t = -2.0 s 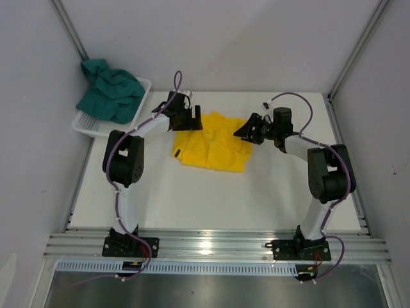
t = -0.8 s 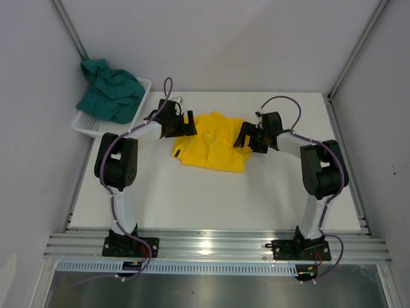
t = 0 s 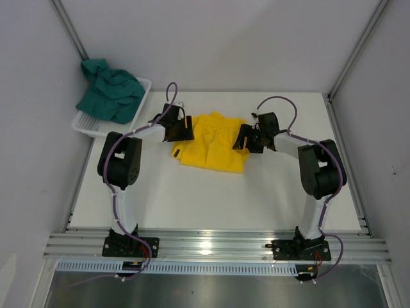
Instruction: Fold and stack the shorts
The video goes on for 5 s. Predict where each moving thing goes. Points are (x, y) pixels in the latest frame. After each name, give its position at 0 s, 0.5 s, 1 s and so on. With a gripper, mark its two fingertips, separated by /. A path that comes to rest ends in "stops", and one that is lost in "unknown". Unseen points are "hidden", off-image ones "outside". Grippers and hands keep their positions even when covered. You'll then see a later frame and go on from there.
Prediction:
yellow shorts: (213, 143) (216, 143) (244, 151) (293, 179) (317, 194) (322, 197) stops
robot's left gripper: (180, 140)/(194, 138) (194, 142)/(194, 142) (221, 154)/(221, 154) (266, 182)/(266, 182) (293, 195)/(293, 195) (293, 199)/(308, 208) (265, 169)/(284, 175) (212, 142)/(232, 142) (177, 146)/(198, 144) (167, 157)/(188, 155) (157, 152)/(178, 147)
robot's right gripper: (233, 148)/(246, 151) (243, 148)/(243, 148) (271, 149)/(271, 149) (322, 170)/(322, 170) (353, 192)/(353, 192) (356, 183)/(366, 200) (351, 146)/(365, 165) (273, 128)/(294, 135) (235, 142)/(256, 143) (223, 155)/(243, 152) (221, 154)/(241, 151)

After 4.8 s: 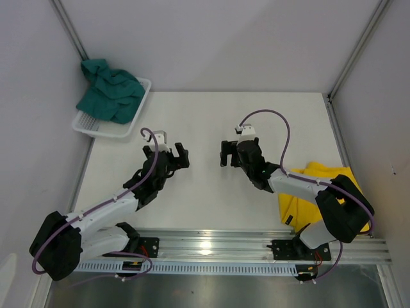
green shorts: (110, 93) (110, 93) (110, 92) (110, 90) (111, 87) (147, 74) (150, 102) (166, 129) (186, 151) (183, 174) (183, 174)
robot's left gripper: (165, 152)/(186, 150) (135, 120)/(153, 106) (115, 108)/(124, 90) (125, 116)/(130, 102) (126, 97)/(126, 97) (147, 54)/(147, 54) (144, 45)/(144, 45) (164, 117)/(164, 117) (172, 119)/(190, 111) (144, 134)/(164, 121) (155, 151)/(176, 142)
robot's right gripper: (221, 154)/(242, 151) (221, 154)/(242, 152) (223, 156)/(243, 153) (225, 155)/(245, 153) (226, 155)/(245, 153) (227, 155)/(246, 153) (236, 151)/(256, 151) (241, 150)/(261, 151) (241, 149)/(261, 151) (220, 159)/(237, 156) (220, 176)/(232, 173)

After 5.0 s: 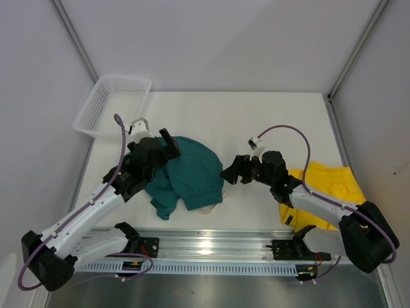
green shorts: (183, 174) (183, 174) (180, 171) (183, 164) (189, 158) (191, 156) (191, 156) (194, 155) (207, 147) (210, 139) (212, 136)
robot's left gripper: (155, 151)/(176, 142) (153, 153)/(175, 146) (149, 154)/(171, 148) (168, 155)/(190, 157) (187, 157)/(209, 167) (182, 154)/(205, 161) (201, 154)/(201, 154) (179, 152)/(199, 157) (197, 160)/(216, 169) (210, 173)/(230, 186) (201, 165)/(221, 175)
robot's right gripper: (220, 174)/(232, 171) (219, 191)/(227, 190) (214, 194)/(216, 194) (209, 146)/(209, 146) (204, 151)/(204, 151) (200, 152)/(200, 152) (198, 150)/(198, 150) (224, 139)/(224, 139) (218, 112)/(218, 112) (226, 86)/(226, 86) (221, 91)/(221, 91)

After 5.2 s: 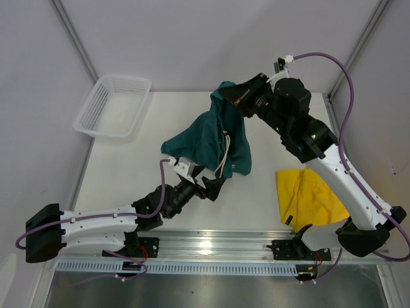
green shorts: (213, 136) (211, 138) (215, 140) (234, 145) (225, 168) (218, 184) (219, 174) (215, 161) (225, 196) (220, 192) (214, 187)
robot's left gripper: (205, 166)/(225, 177) (212, 167)/(228, 174) (222, 170)/(222, 170) (185, 144)/(185, 144) (159, 148)/(159, 148) (175, 145)/(175, 145) (179, 136)/(179, 136) (141, 157)/(141, 157) (160, 134)/(160, 134) (188, 148)/(188, 148) (168, 92)/(187, 87)
robot's right gripper: (221, 90)/(221, 90) (220, 90)/(220, 90) (223, 92)/(223, 92) (270, 111)/(270, 111) (287, 150)/(287, 150) (271, 147)/(271, 147) (263, 128)/(263, 128) (295, 147)/(295, 147) (300, 145)/(300, 145) (262, 136)/(262, 136) (257, 88)/(261, 106)

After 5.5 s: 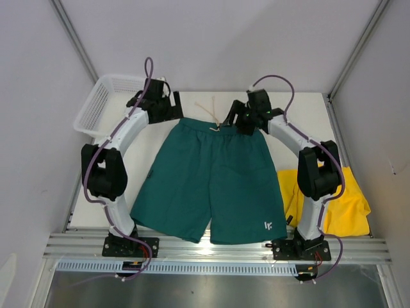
green shorts: (209, 184) (210, 184) (211, 183) (212, 170) (213, 164) (215, 164) (215, 164) (215, 164) (216, 164) (219, 163) (220, 164)
robot's left gripper: (163, 120)/(183, 116) (173, 130)/(190, 127) (173, 128)/(190, 124) (169, 131)/(179, 128) (161, 135)/(169, 130) (160, 135)/(169, 130) (157, 136)/(172, 127) (153, 133)/(166, 123) (147, 129)/(160, 118) (153, 133)/(166, 122) (154, 135)/(168, 126)
robot's right gripper: (225, 125)/(238, 131) (251, 132)/(251, 133) (252, 131)/(253, 131) (241, 118)/(242, 118) (219, 104)/(230, 110) (193, 140)/(205, 138) (166, 205)/(179, 196) (159, 220)/(171, 209) (162, 222)/(164, 221) (185, 229)/(185, 229) (183, 230)/(183, 230)

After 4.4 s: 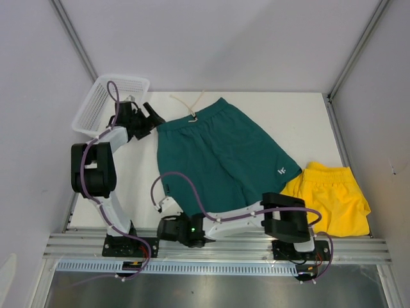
green shorts: (219, 163) (220, 164) (221, 164) (221, 164) (220, 164) (218, 164) (216, 165) (198, 170) (194, 168) (201, 163) (211, 158)
robot's left gripper: (151, 132)/(165, 121) (154, 135)/(168, 125) (156, 137)/(167, 130) (157, 136)/(164, 131) (160, 133)/(160, 133) (161, 135)/(161, 135) (151, 127)/(151, 127) (128, 137)/(128, 137) (123, 128)/(123, 128) (141, 123)/(141, 123) (149, 106)/(149, 106)
robot's right gripper: (181, 228)/(181, 228) (183, 230)/(183, 230) (191, 224)/(191, 224) (193, 224)/(193, 224) (193, 224)/(193, 224) (186, 233)/(186, 233) (183, 237)/(183, 237) (174, 240)/(174, 240) (194, 191)/(194, 191) (234, 158)/(234, 158) (255, 149)/(255, 149)

